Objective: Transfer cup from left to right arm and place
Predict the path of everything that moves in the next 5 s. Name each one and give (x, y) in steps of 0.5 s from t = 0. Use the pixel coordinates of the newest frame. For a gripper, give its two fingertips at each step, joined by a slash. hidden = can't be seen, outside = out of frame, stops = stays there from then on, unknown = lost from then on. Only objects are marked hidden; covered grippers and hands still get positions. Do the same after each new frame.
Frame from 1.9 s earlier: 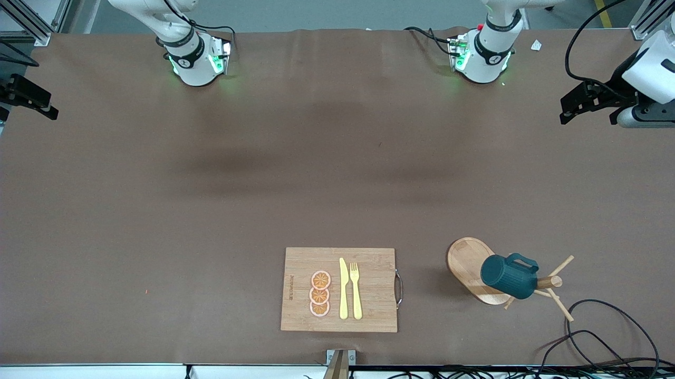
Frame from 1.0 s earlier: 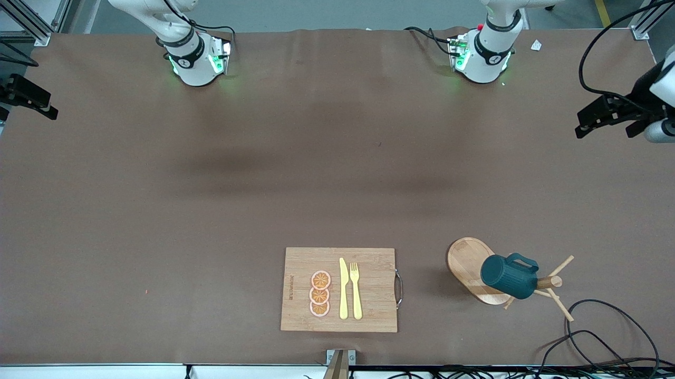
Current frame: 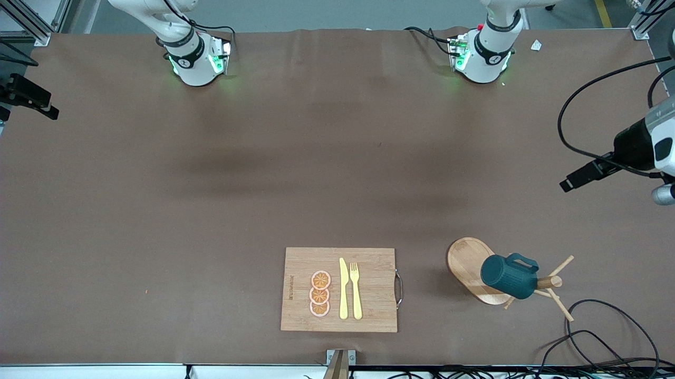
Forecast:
dark teal cup: (509, 276) (509, 276) (509, 276) (509, 276) (509, 276) (509, 276) (509, 276) (508, 277) (508, 278) (504, 274) (491, 265)
robot's left gripper: (565, 187)/(596, 173) (548, 223)/(561, 197) (530, 250)/(529, 217) (527, 266)/(522, 233) (524, 279)/(518, 246) (521, 289)/(515, 255) (515, 292)/(509, 259) (515, 295)/(508, 262) (513, 294)/(507, 266) (509, 295)/(503, 267) (500, 284)/(495, 254)

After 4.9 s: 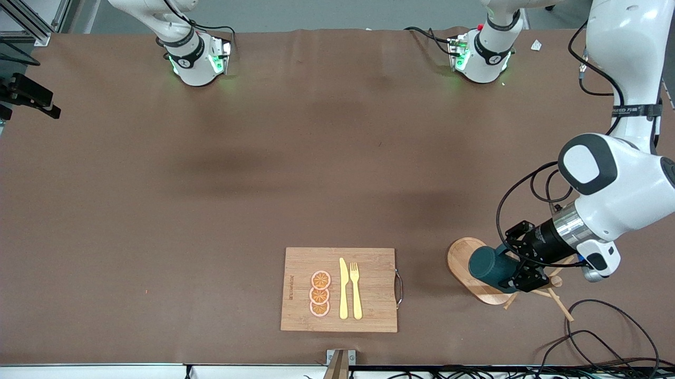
dark teal cup: (497, 267) (445, 246) (392, 225) (350, 209) (328, 205) (307, 197) (301, 195) (296, 193) (291, 191) stops
robot's left gripper: (502, 286)/(497, 256) (460, 267)/(458, 238) (387, 235)/(399, 211) (336, 211)/(356, 196) (311, 206)/(336, 198) (292, 196)/(318, 194) (279, 192)/(304, 195) (274, 187)/(298, 193) (279, 190)/(302, 197) (280, 183)/(306, 192) (276, 155)/(303, 160)
robot's right gripper: (12, 116)/(58, 115) (12, 116)/(58, 115) (14, 113)/(59, 112) (15, 112)/(60, 111) (15, 112)/(60, 111) (17, 114)/(62, 113) (35, 135)/(77, 134) (60, 158)/(96, 159) (96, 173)/(131, 173) (165, 187)/(196, 192) (219, 188)/(247, 196)

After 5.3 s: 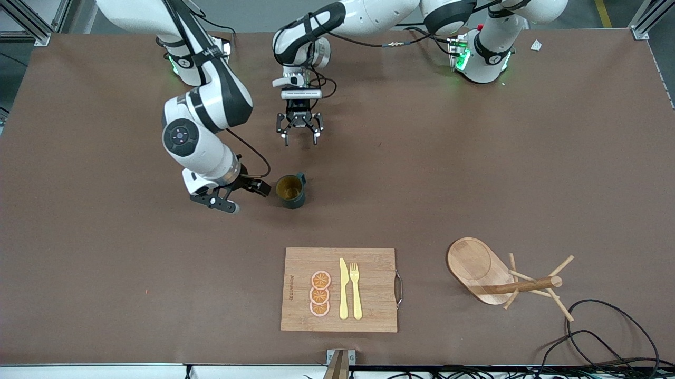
dark teal cup: (291, 191) (291, 191) (291, 191) (270, 193) (245, 197) (218, 200) (190, 203) (163, 205) (147, 206) stops
robot's left gripper: (287, 146)/(313, 145) (308, 126)/(332, 116) (334, 117)/(357, 101) (362, 122)/(386, 102) (392, 153)/(420, 131) (422, 184)/(455, 162) (440, 196)/(475, 175) (452, 198)/(489, 182) (518, 190)/(560, 178) (577, 160)/(626, 155) (605, 130)/(655, 129)
robot's right gripper: (237, 185)/(264, 193) (256, 184)/(282, 192) (270, 185)/(285, 189) (278, 187)/(279, 187) (242, 198)/(244, 198) (196, 210)/(196, 209) (149, 213)/(149, 212) (143, 216)/(143, 215) (141, 216)/(141, 215) (139, 222)/(139, 211) (137, 237)/(137, 209)

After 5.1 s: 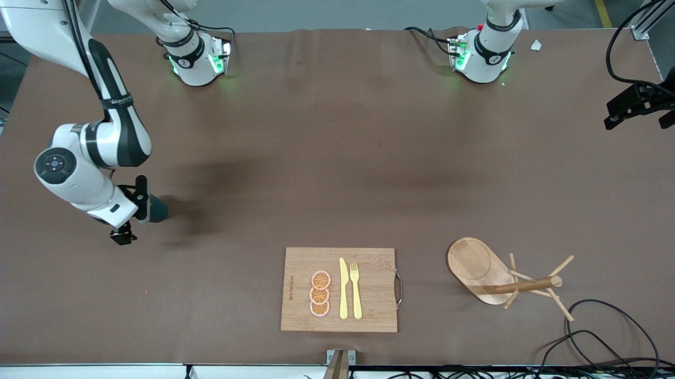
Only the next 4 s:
robot's left gripper: (608, 127)/(658, 126) (601, 125)/(650, 124) (588, 125)/(635, 126) (575, 121)/(622, 123) (572, 123)/(618, 126) (573, 123)/(620, 125) (573, 123)/(620, 125) (568, 123)/(616, 125) (573, 125)/(621, 127)
robot's right gripper: (132, 238)/(132, 210) (95, 243)/(104, 212) (72, 236)/(88, 205) (67, 220)/(92, 195) (62, 197)/(96, 179) (64, 172)/(101, 165) (49, 140)/(88, 140) (37, 113)/(78, 115) (37, 108)/(78, 111)

